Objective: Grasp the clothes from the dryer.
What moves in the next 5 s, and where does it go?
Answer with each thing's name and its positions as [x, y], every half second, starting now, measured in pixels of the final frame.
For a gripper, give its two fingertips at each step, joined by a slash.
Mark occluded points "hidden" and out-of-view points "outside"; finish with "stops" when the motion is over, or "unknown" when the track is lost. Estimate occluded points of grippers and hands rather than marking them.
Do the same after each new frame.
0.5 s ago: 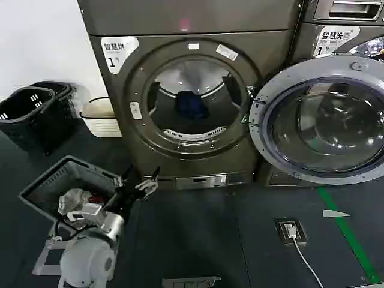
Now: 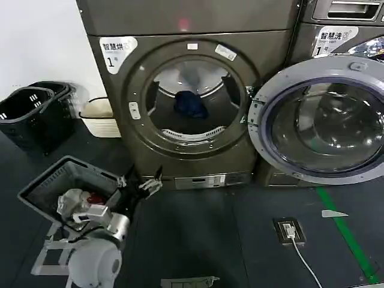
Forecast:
dark blue cloth: [191, 105] [182, 105] [173, 105] [163, 105] [163, 107] [165, 111] [162, 116] [159, 123] [159, 130] [159, 139] [158, 152]
robot's left gripper: [140, 172]/[162, 174] [142, 175]/[165, 176] [142, 176]/[164, 177] [137, 172]/[160, 173] [128, 169]/[151, 169] [128, 169]/[151, 170] [128, 167]/[152, 168] [130, 166]/[153, 167] [128, 166]/[151, 166] [127, 164]/[150, 165] [124, 164]/[148, 165]

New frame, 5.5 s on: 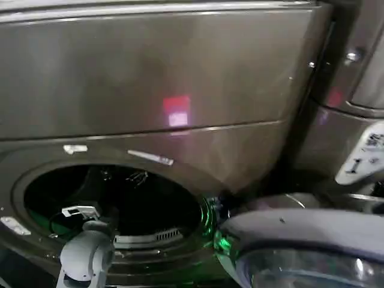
robot's left gripper: [123, 164]/[147, 164] [121, 162]/[144, 162] [128, 147]/[149, 146] [142, 126]/[160, 126] [156, 119]/[172, 124] [170, 136]/[179, 150] [160, 147]/[162, 163] [154, 166]/[154, 166] [155, 167]/[155, 167] [167, 152]/[167, 152] [160, 132]/[160, 132]

